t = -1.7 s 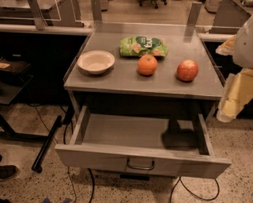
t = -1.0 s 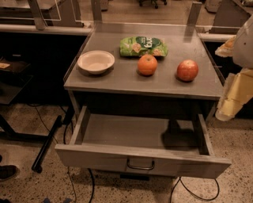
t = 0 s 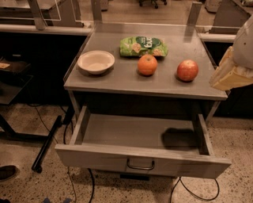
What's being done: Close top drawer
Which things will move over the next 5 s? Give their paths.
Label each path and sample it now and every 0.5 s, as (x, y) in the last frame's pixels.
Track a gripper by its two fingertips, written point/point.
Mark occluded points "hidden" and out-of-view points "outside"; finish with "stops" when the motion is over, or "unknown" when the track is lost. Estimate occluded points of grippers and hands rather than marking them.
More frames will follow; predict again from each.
robot gripper with yellow fingers: (212, 85)/(211, 82) (213, 96)/(212, 92) (216, 119)/(215, 115) (211, 144)/(210, 140) (209, 154)/(208, 149) (205, 160)/(204, 155) (196, 174)/(195, 169) (187, 183)/(186, 178) (181, 181)/(181, 176) (177, 177)/(177, 172) (172, 173)/(173, 169)

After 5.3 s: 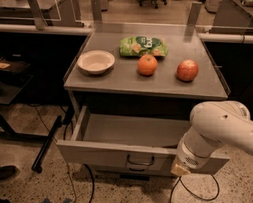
gray drawer with metal handle: (142, 137) (142, 137) (142, 137) (142, 128) (142, 127) (142, 127) (142, 127) (142, 127) (142, 124) (142, 121) (142, 118)
robot gripper with yellow fingers: (173, 172)/(174, 168) (173, 174)/(174, 167) (172, 181)/(174, 163) (173, 194)/(177, 148) (172, 191)/(177, 152) (172, 174)/(174, 160) (171, 157)/(172, 153) (169, 148)/(170, 144) (167, 149)/(170, 136) (165, 156)/(171, 129) (164, 163)/(172, 122)

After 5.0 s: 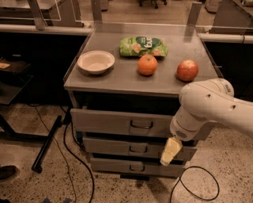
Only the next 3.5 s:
robot gripper with yellow fingers: (164, 163)/(172, 122) (164, 161)/(172, 123) (166, 152)/(170, 128) (166, 135)/(167, 130) (164, 127)/(165, 123) (164, 127)/(165, 124) (164, 128)/(165, 123) (161, 137)/(166, 117)

